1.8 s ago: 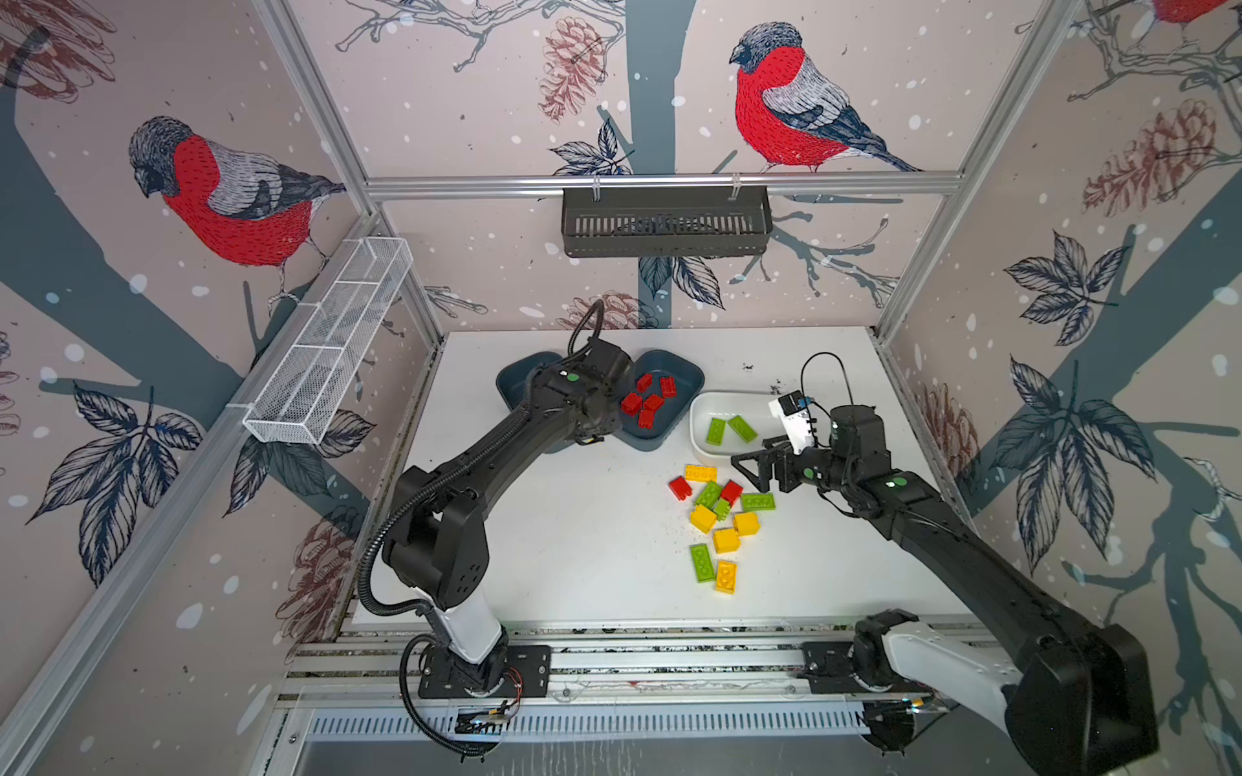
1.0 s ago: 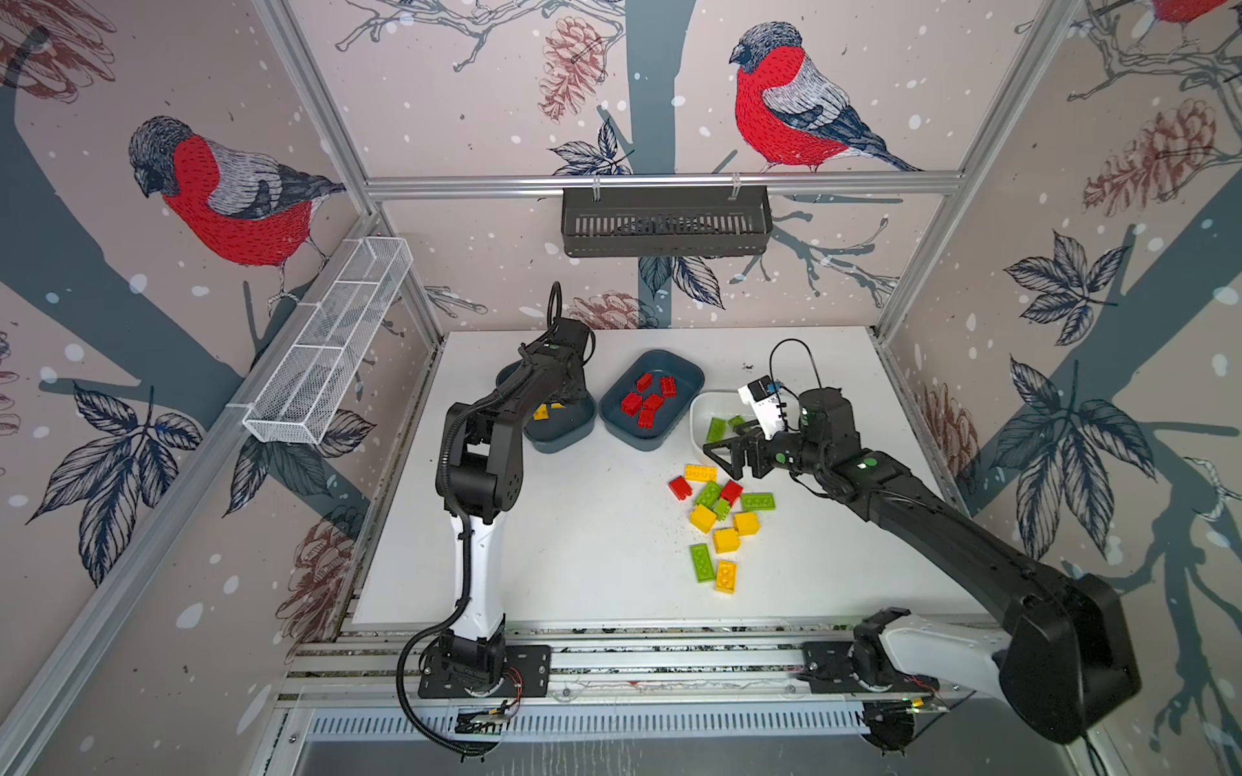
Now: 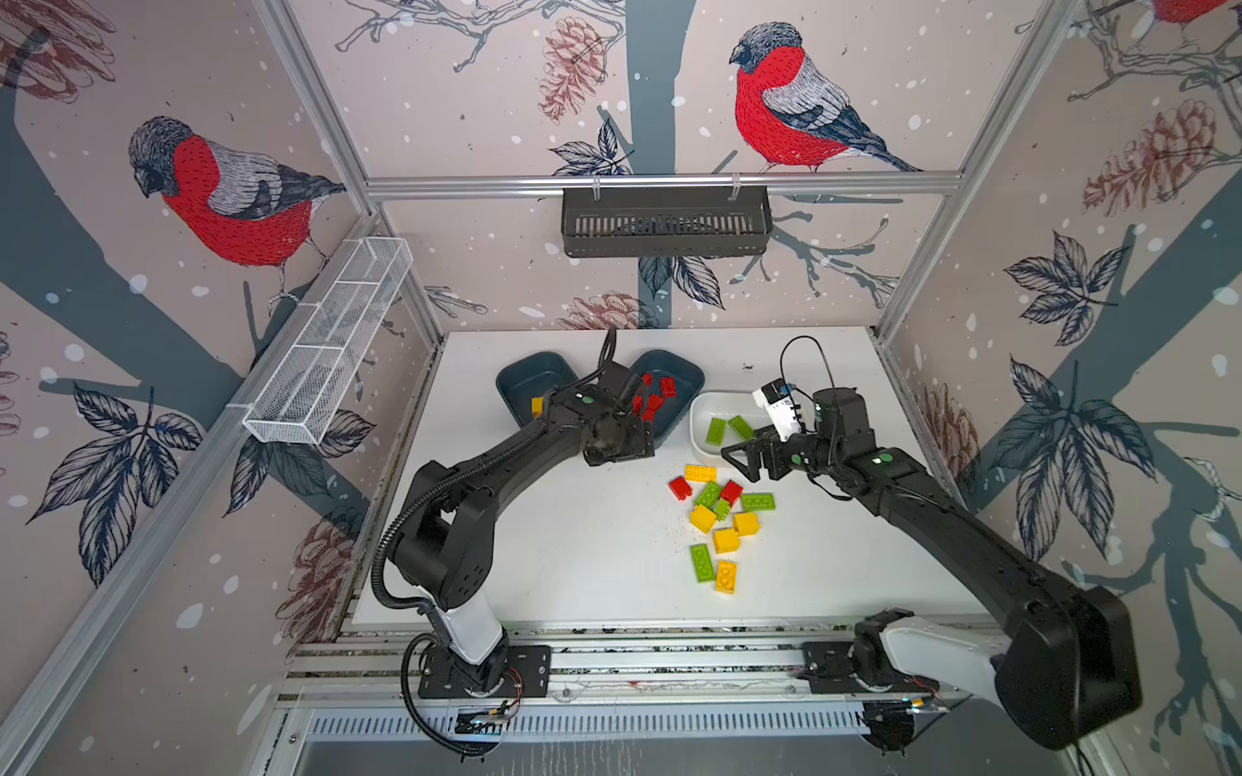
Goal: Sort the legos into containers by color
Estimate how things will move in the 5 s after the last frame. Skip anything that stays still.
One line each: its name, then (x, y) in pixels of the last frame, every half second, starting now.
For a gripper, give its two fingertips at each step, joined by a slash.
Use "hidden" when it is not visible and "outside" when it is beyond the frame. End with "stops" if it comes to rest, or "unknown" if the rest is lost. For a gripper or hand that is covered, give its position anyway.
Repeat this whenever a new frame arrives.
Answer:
small red brick: (679, 487) (679, 487) (679, 487) hidden (654, 402) stops
robot's left gripper: (612, 454)/(649, 448) (665, 486)/(697, 479) (672, 490)/(696, 484) (664, 487)/(678, 485) (646, 399)/(661, 399) (644, 367)/(657, 369) (642, 370)/(667, 376) (630, 378)/(669, 387) (604, 429)/(645, 433) (591, 446)/(626, 445) (583, 447)/(617, 443)
robot's right gripper: (724, 452)/(754, 435) (741, 458)/(772, 442) (745, 461)/(777, 446) (746, 460)/(778, 445) (744, 452)/(775, 437) (742, 445)/(773, 429) (737, 444)/(768, 428) (726, 445)/(756, 431) (701, 494)/(729, 477) (688, 518)/(706, 500) (695, 525)/(705, 514)

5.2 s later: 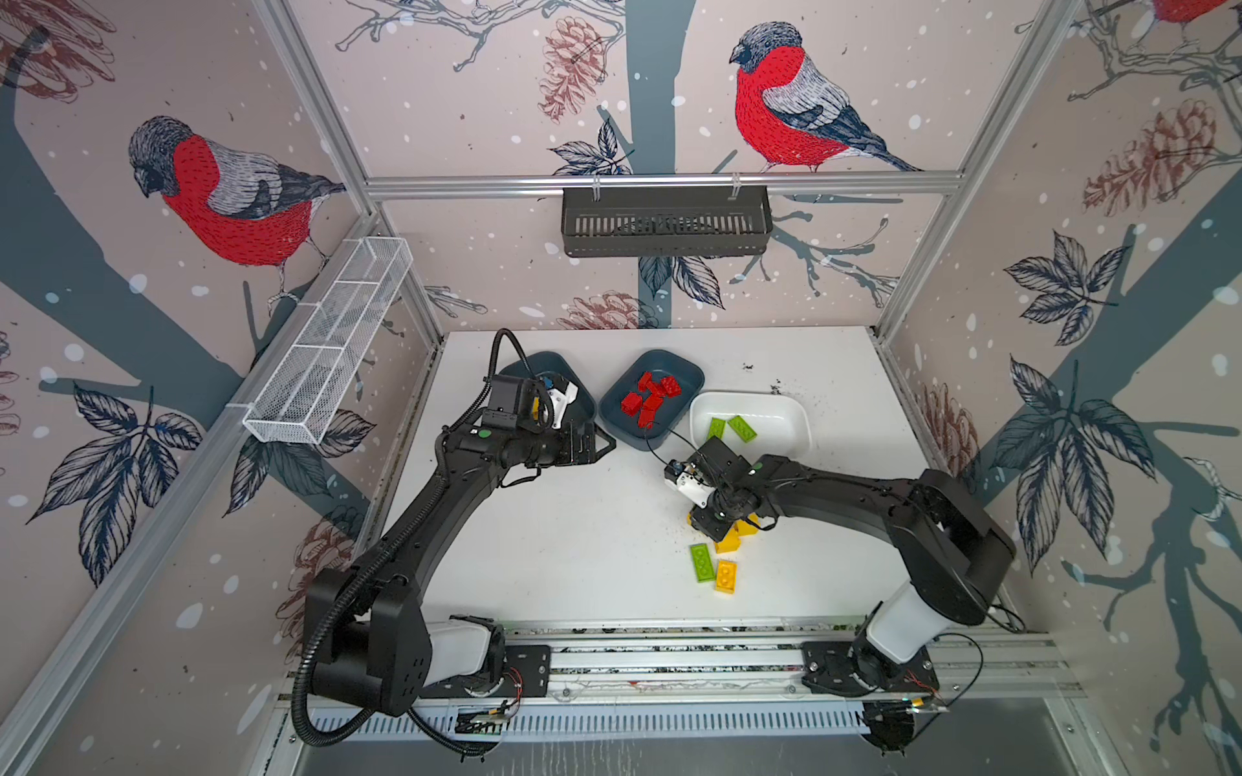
small yellow brick: (702, 518) (635, 442) (575, 400) (565, 409) stops
robot's left gripper: (579, 448)/(614, 444) (545, 449)/(582, 439) (520, 458)/(561, 443) (518, 461)/(559, 445) (520, 464)/(561, 448) (525, 465)/(564, 450) (525, 466)/(565, 452) (526, 467)/(566, 454) (534, 467)/(573, 454) stops
robot's right gripper: (695, 522)/(701, 514) (635, 449)/(643, 441) (572, 403)/(580, 396) (559, 397)/(578, 384) (611, 432)/(633, 413) (681, 495)/(696, 470) (698, 511)/(710, 484) (686, 541)/(708, 522) (689, 561)/(711, 550) (689, 567)/(704, 558) (689, 529)/(700, 523)

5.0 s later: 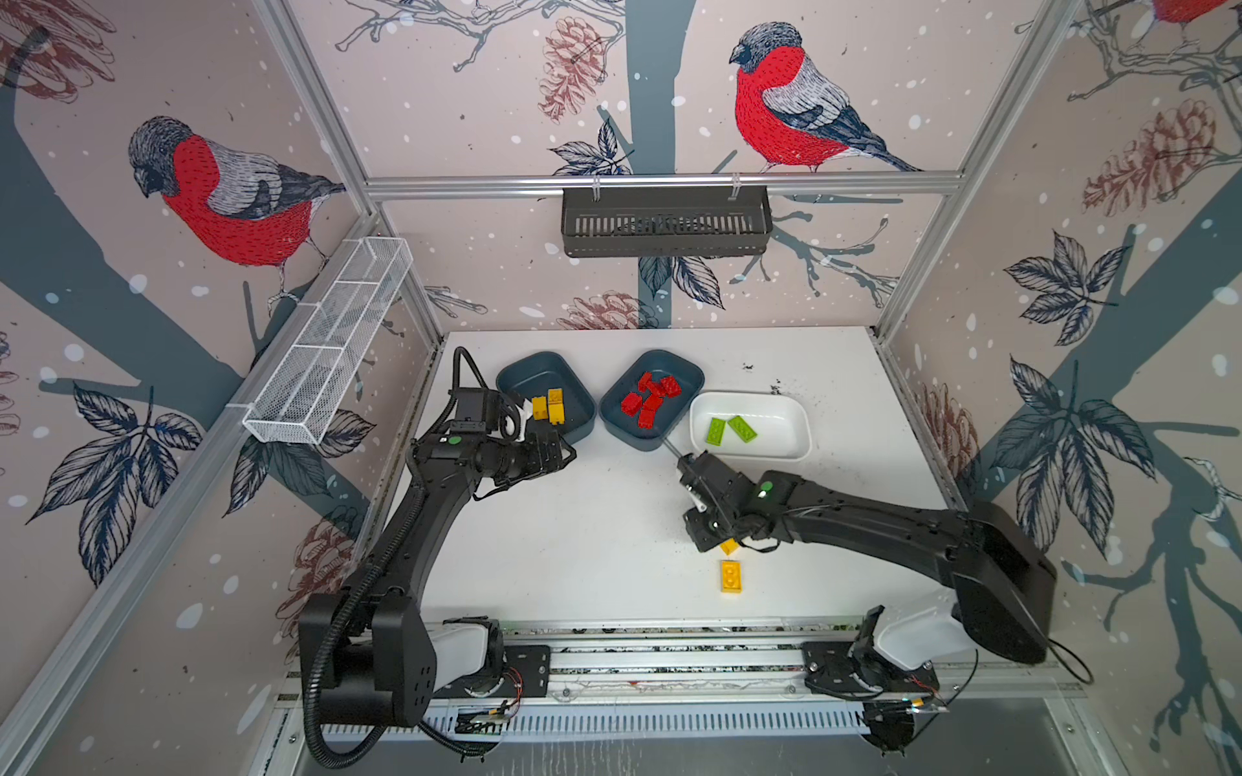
long green brick: hidden (706, 495) (706, 495) (706, 495) (706, 495) (706, 495) (706, 495) (706, 495) (751, 436) (761, 439) (765, 440)
robot's left gripper: (536, 467)/(574, 454) (549, 442)/(581, 426) (559, 433)/(589, 417) (562, 434)/(591, 419) (564, 431)/(594, 419) (566, 432)/(595, 420) (566, 427)/(595, 416) (567, 432)/(596, 421) (574, 436)/(599, 423) (578, 430)/(601, 416) (574, 425)/(598, 412)
robot's right gripper: (689, 529)/(700, 523) (756, 423)/(769, 421) (747, 417)/(772, 410) (695, 455)/(726, 457) (684, 476)/(711, 486) (693, 496)/(716, 508) (693, 491)/(711, 501) (698, 490)/(710, 497) (747, 429)/(759, 436) (763, 421)/(776, 423) (734, 417)/(762, 420)

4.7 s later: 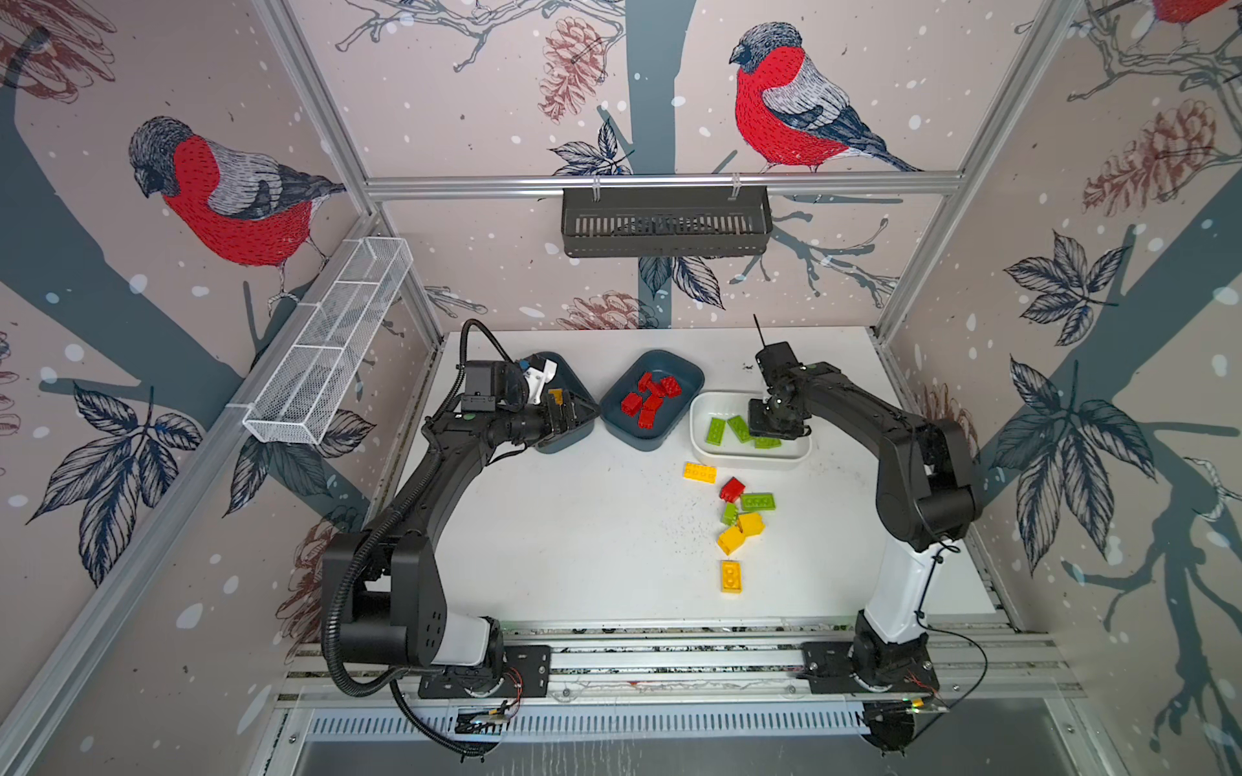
long yellow brick: (701, 473) (701, 473) hidden hidden hidden hidden hidden (672, 461) (615, 407) (583, 412) (572, 415)
robot's left gripper: (578, 424)/(601, 410) (571, 427)/(596, 413) (568, 427)/(593, 415) (566, 432)/(592, 419) (566, 435)/(592, 422) (565, 436)/(592, 423) (565, 437)/(592, 424) (564, 432)/(591, 419) (532, 429)/(561, 414) (520, 440)/(551, 424) (526, 445)/(555, 427)
robot's right gripper: (751, 428)/(771, 430) (706, 439)/(735, 433) (679, 482)/(699, 462) (682, 493)/(700, 470) (669, 504)/(686, 482) (677, 492)/(696, 472) (683, 493)/(694, 481) (678, 462)/(687, 454) (602, 414)/(610, 408) (568, 402)/(577, 398) (585, 392)/(608, 383)

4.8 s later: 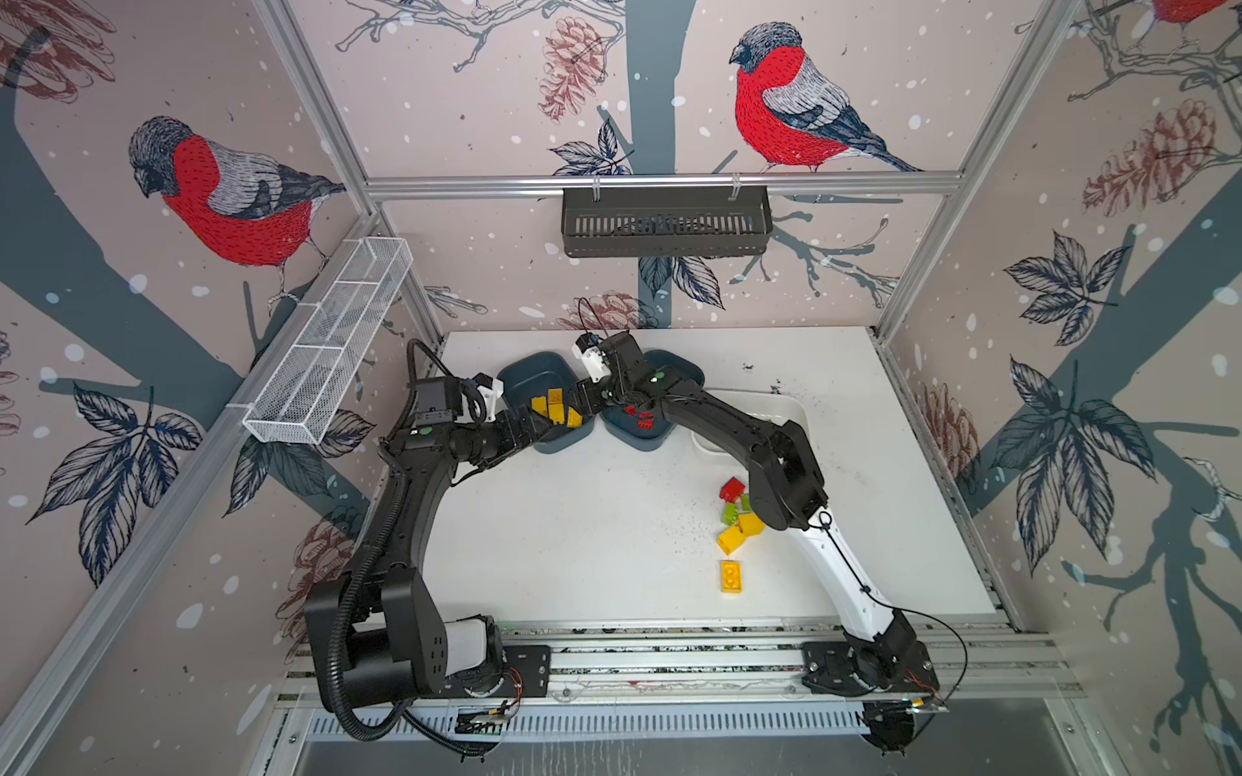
small red brick: (732, 489) (732, 489) (732, 489) (732, 489) (732, 489) (732, 489) hidden hidden (668, 404) stops
robot's left gripper: (522, 442)/(552, 424) (534, 447)/(560, 428) (538, 443)/(562, 424) (542, 443)/(567, 425) (543, 442)/(568, 424) (543, 443)/(568, 426) (543, 437)/(567, 420) (542, 433)/(566, 416) (542, 433)/(567, 416) (546, 436)/(569, 418) (555, 448)/(579, 432)
robot's right gripper: (567, 396)/(586, 388) (634, 421)/(664, 413) (692, 431)/(727, 446) (717, 469)/(741, 491) (717, 479)/(734, 494) (722, 476)/(732, 485) (687, 419)/(699, 426) (660, 391)/(672, 396) (662, 390)/(690, 401) (704, 449)/(736, 469) (714, 492)/(737, 506)

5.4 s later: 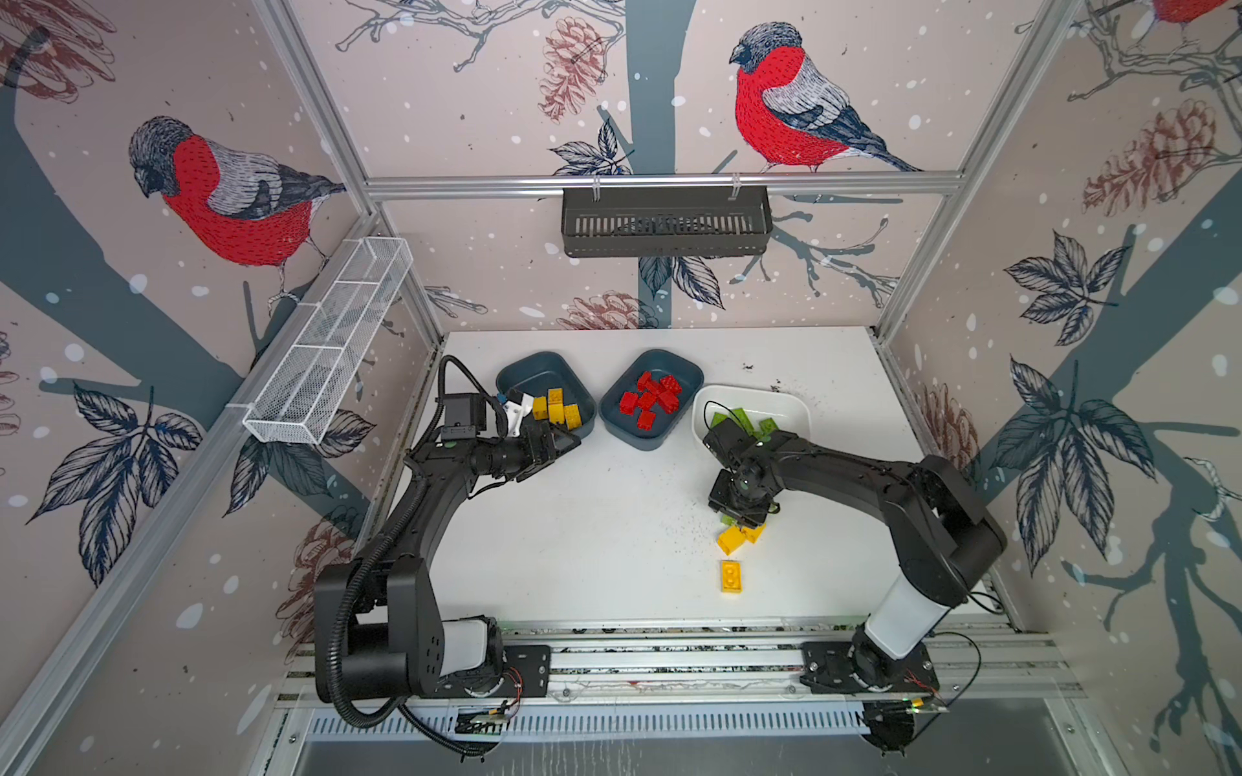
small green brick: (730, 514) hidden hidden hidden hidden hidden (790, 444) (790, 444) (790, 444) (790, 444) hidden
small yellow brick: (732, 539) (732, 539) (732, 539) (732, 539) (732, 539) (732, 539) (732, 539) (728, 539) (727, 537) (710, 505) (651, 435)
robot's left gripper: (555, 457)/(579, 441) (555, 459)/(579, 443) (555, 443)/(578, 426) (564, 428)/(584, 411) (565, 429)/(585, 412) (565, 434)/(585, 418) (563, 440)/(585, 423) (562, 438)/(584, 421) (558, 444)/(583, 427) (558, 444)/(583, 428) (536, 429)/(565, 412)
robot's right gripper: (716, 507)/(736, 518) (722, 501)/(731, 506) (764, 427)/(774, 433) (787, 424)/(797, 428) (769, 418)/(798, 426) (723, 493)/(756, 496) (707, 524)/(742, 535) (709, 529)/(738, 544) (703, 525)/(727, 534) (709, 515)/(723, 518) (643, 412)/(656, 415)

